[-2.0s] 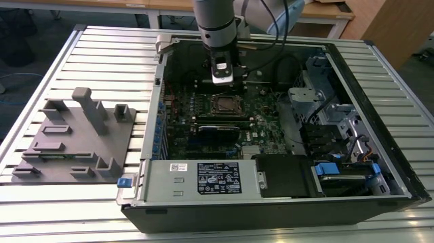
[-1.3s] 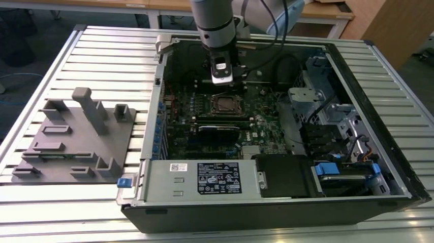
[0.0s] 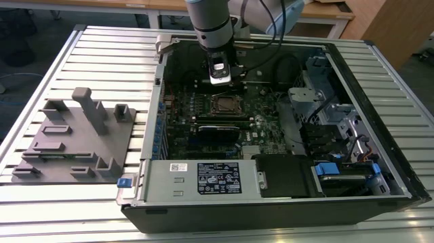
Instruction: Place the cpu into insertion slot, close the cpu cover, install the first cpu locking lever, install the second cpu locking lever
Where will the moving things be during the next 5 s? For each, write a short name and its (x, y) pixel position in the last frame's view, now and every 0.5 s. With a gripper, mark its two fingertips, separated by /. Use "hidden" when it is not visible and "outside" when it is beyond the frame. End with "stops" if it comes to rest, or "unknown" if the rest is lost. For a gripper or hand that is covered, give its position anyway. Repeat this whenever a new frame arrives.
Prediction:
metal CPU locking lever: (222, 94) (222, 95) (222, 95) (222, 96) (222, 97) (222, 97) (222, 98) (222, 100) (222, 101) stops

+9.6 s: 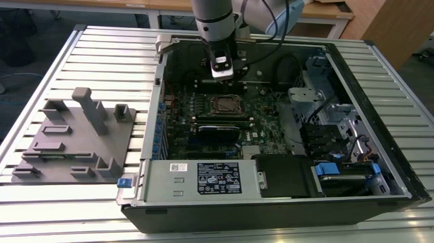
gripper: (228, 94)/(228, 94) (228, 94)/(228, 94) (228, 94)/(228, 94) (224, 95)/(223, 95) (219, 96)/(219, 96) (218, 96)/(218, 96) (218, 96)/(218, 96) (218, 96)/(218, 96) (218, 94)/(218, 94) (220, 94)/(220, 94) (222, 94)/(222, 94)

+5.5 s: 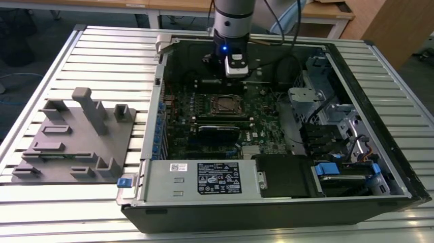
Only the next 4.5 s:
gripper: (225, 94)/(224, 94) (226, 94)/(225, 94) (226, 94)/(226, 94) (226, 95)/(226, 95) (226, 95)/(226, 95) (227, 96)/(227, 96) (227, 98)/(227, 98) (227, 100)/(227, 100) stops

